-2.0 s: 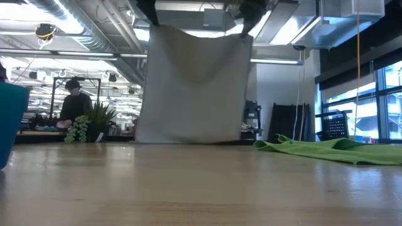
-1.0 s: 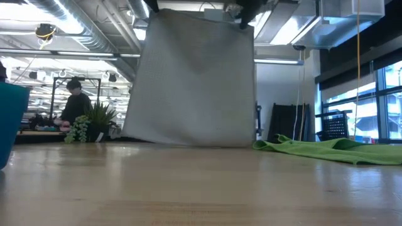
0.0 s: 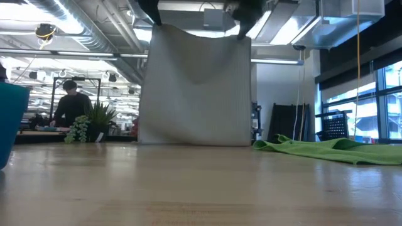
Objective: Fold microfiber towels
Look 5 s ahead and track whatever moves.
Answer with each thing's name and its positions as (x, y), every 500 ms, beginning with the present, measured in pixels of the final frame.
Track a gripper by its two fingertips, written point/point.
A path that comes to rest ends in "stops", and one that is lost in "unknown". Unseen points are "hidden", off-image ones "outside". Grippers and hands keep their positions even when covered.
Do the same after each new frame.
gray microfiber towel: (195, 89) (197, 87) (196, 86) (191, 92) (185, 107) (180, 126) (179, 136) (180, 137) (180, 139) (180, 143) (180, 145)
robot's left gripper: (159, 24)/(159, 24) (158, 21)/(158, 21) (147, 11)/(147, 11) (122, 20)/(122, 20) (81, 44)/(81, 44) (72, 72)/(72, 72) (99, 105)/(99, 105) (110, 113)/(110, 113) (116, 119)/(116, 119) (124, 118)/(125, 119) (121, 123)/(124, 126)
robot's right gripper: (239, 40)/(239, 40) (244, 44)/(244, 44) (253, 43)/(253, 43) (263, 49)/(263, 49) (283, 92)/(283, 92) (278, 112)/(278, 112) (254, 114)/(254, 114) (242, 125)/(242, 125) (240, 130)/(240, 130) (241, 133)/(241, 131) (232, 130)/(233, 128)

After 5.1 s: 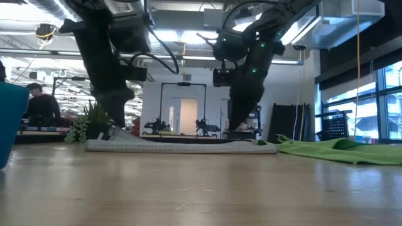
gray microfiber towel: (180, 146) (176, 146) (172, 147) (168, 148) (167, 148) (156, 149) (151, 149) (148, 149) (145, 149) stops
robot's left gripper: (120, 126)/(122, 128) (118, 140)/(118, 143) (105, 154)/(104, 156) (120, 134)/(119, 135) (101, 143)/(101, 146) (96, 150)/(95, 152) (100, 148)/(99, 149) (115, 127)/(114, 129) (98, 149)/(97, 151) (102, 146)/(101, 148) (126, 87)/(125, 87)
robot's right gripper: (230, 131)/(231, 131) (236, 148)/(236, 148) (237, 151)/(239, 148) (229, 137)/(231, 134) (220, 144)/(221, 142) (218, 150)/(221, 146) (216, 144)/(219, 141) (208, 119)/(210, 121) (210, 151)/(211, 149) (209, 145)/(211, 143) (221, 112)/(215, 109)

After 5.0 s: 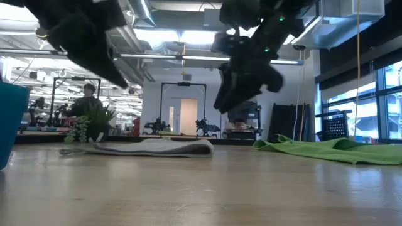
gray microfiber towel: (144, 148) (144, 148) (151, 144) (158, 139) (164, 137) (169, 140) (170, 142) (170, 143) (170, 143) (170, 143) (167, 145)
robot's left gripper: (126, 87)/(125, 87) (125, 78)/(123, 77) (126, 77)/(124, 75) (126, 77)/(124, 75) (124, 77)/(123, 76) (120, 74)/(118, 73) (120, 74)/(118, 73) (120, 74)/(119, 72) (124, 78)/(123, 77) stops
robot's right gripper: (221, 112)/(215, 109) (211, 152)/(200, 144) (210, 159)/(203, 152) (194, 133)/(194, 133) (187, 113)/(187, 113) (203, 123)/(203, 123) (204, 128)/(205, 126) (200, 126)/(203, 125) (198, 131)/(198, 127) (206, 148)/(206, 144) (213, 158)/(210, 155)

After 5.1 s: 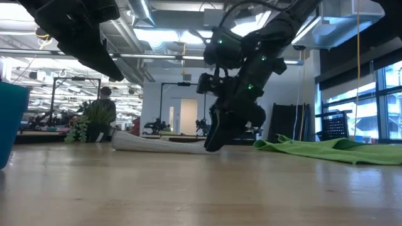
robot's left gripper: (121, 80)/(120, 78) (121, 81)/(120, 79) (121, 109)/(116, 111) (124, 117)/(120, 119) (125, 117)/(120, 119) (129, 122)/(126, 124) (129, 124)/(126, 126) (126, 127)/(123, 130) (131, 126)/(129, 129) (130, 106)/(127, 107) (128, 142)/(125, 146)
robot's right gripper: (214, 160)/(210, 156) (203, 132)/(198, 128) (204, 128)/(200, 124) (210, 130)/(206, 128) (210, 130)/(207, 128) (211, 144)/(207, 139) (212, 155)/(207, 150) (212, 163)/(209, 158) (208, 158)/(207, 157) (209, 155)/(209, 154) (209, 155)/(209, 154)

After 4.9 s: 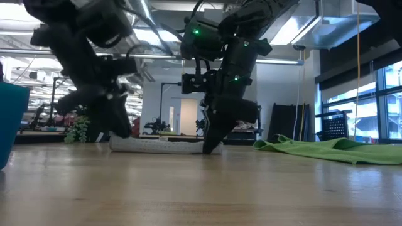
gray microfiber towel: (165, 146) (173, 145) (174, 142) (174, 139) (171, 140) stops
robot's left gripper: (130, 135)/(127, 138) (126, 155)/(122, 159) (127, 154)/(122, 158) (127, 154)/(122, 159) (127, 155)/(121, 159) (127, 155)/(121, 159) (133, 145)/(129, 149) (147, 126)/(146, 128) (156, 132)/(156, 134) (154, 138)/(156, 140) (150, 148)/(150, 148)
robot's right gripper: (209, 155)/(209, 154) (216, 143)/(216, 143) (209, 126)/(209, 126) (199, 121)/(200, 122) (193, 124)/(193, 124) (190, 134)/(190, 135) (192, 138)/(192, 138) (193, 138)/(194, 139) stops

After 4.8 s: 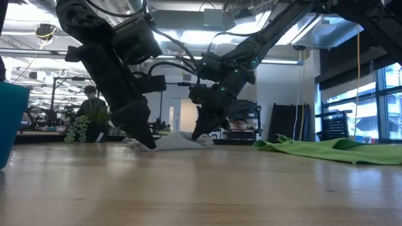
gray microfiber towel: (169, 141) (169, 139) (170, 138) (173, 140) (175, 142) stops
robot's left gripper: (152, 147)/(153, 149) (143, 139)/(143, 139) (146, 121)/(146, 121) (145, 129)/(145, 129) (141, 149)/(141, 149) (140, 151)/(140, 151) (139, 151)/(139, 151) (139, 151)/(139, 151) (139, 151)/(139, 151) (140, 153)/(140, 153) (136, 156)/(136, 156)
robot's right gripper: (194, 138)/(194, 139) (201, 143)/(202, 143) (200, 145)/(201, 145) (200, 145)/(201, 146) (201, 144)/(201, 145) (203, 133)/(203, 133) (205, 141)/(205, 142) (202, 140)/(206, 142) (204, 124)/(210, 128) (202, 128)/(204, 132) (205, 147)/(207, 148)

